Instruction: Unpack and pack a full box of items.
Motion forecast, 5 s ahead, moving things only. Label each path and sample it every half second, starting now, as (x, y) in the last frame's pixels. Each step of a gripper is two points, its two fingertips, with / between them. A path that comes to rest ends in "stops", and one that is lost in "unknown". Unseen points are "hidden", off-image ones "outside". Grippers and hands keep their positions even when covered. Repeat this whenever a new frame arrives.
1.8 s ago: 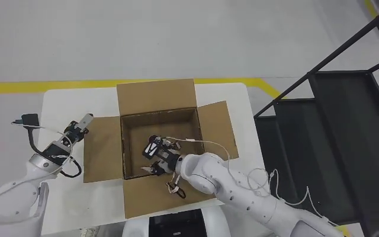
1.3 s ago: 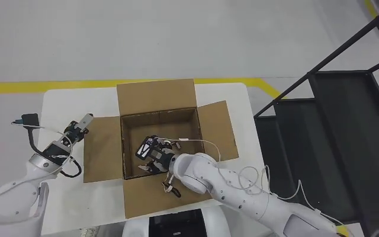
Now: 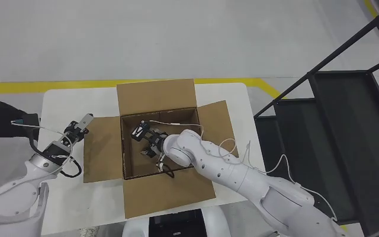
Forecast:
robot's right gripper: (140, 156)/(158, 132) (144, 147)/(151, 137) (146, 142)/(153, 130) (156, 146)/(156, 146) (145, 151)/(152, 138) (143, 161)/(159, 130) (143, 161)/(159, 130) (143, 161)/(159, 130) (143, 161)/(159, 130) (149, 161)/(163, 130) (158, 170)/(162, 136)

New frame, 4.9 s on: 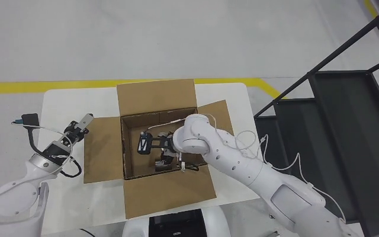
large metal cylinder: (163, 165) (163, 165) (163, 165) (163, 166) (163, 166) (164, 165) (163, 161) (161, 155) (160, 148) stops
robot's right gripper: (159, 169)/(164, 135) (160, 173)/(162, 140) (159, 173)/(161, 140) (160, 174)/(161, 141) (161, 175)/(161, 143) (162, 172)/(161, 147) (161, 166)/(161, 152) (157, 160)/(157, 146) (157, 155)/(157, 140) (151, 158)/(152, 143) (149, 156)/(151, 142)

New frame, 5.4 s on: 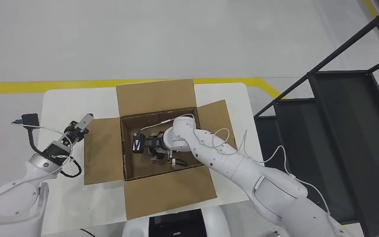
large metal cylinder: (157, 150) (157, 150) (157, 149) (159, 143) (165, 143) (165, 143) (165, 143) (166, 140) (209, 117) (256, 115) (249, 133)
robot's right gripper: (153, 163)/(155, 135) (154, 166)/(155, 135) (152, 155)/(152, 143) (155, 148)/(155, 135) (164, 151)/(165, 136) (164, 151)/(165, 136) (164, 151)/(165, 136) (165, 147)/(167, 133) (212, 118)/(218, 104) (252, 118)/(262, 109) (245, 135)/(253, 128)

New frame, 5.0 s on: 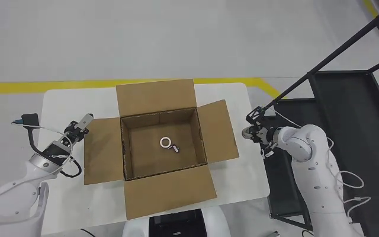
large metal cylinder: (249, 133) (243, 136) (243, 135) (243, 134) (243, 133) (243, 127) (243, 124) (243, 123) hidden hidden hidden
robot's right gripper: (245, 135)/(253, 128) (238, 137)/(247, 131) (240, 136)/(249, 131) (237, 137)/(246, 133) (238, 133)/(247, 128) (238, 125)/(247, 121) (236, 124)/(249, 119) (236, 113)/(263, 101) (210, 107)/(236, 79) (177, 152)/(184, 116) (174, 151)/(182, 117)

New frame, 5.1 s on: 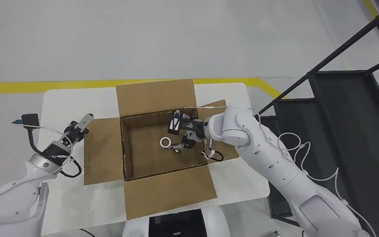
small metal fitting: (174, 148) (174, 148) (174, 148) (174, 148) (174, 148) (175, 147) (174, 136) (173, 126) (172, 121) (176, 119) (184, 111)
robot's right gripper: (174, 151)/(182, 117) (174, 151)/(182, 117) (169, 155)/(176, 122) (169, 165)/(174, 135) (170, 159)/(175, 136) (172, 143)/(172, 143) (163, 134)/(163, 133) (169, 120)/(169, 119) (170, 120)/(171, 120) (170, 120)/(171, 120) (182, 110)/(182, 109)

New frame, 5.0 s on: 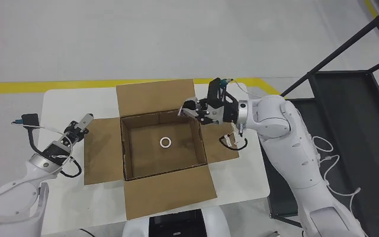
small metal fitting: (184, 111) (243, 121) (253, 144) (245, 152) (242, 151) (242, 151) (242, 151) (242, 151) hidden hidden hidden
robot's right gripper: (182, 110)/(182, 109) (242, 117)/(242, 116) (252, 139)/(252, 139) (245, 151)/(245, 151) (240, 146)/(240, 146) (237, 150)/(247, 144) (243, 133)/(269, 119) (201, 128)/(217, 99) (167, 157)/(175, 125) (166, 157)/(174, 126) (164, 161)/(170, 129)

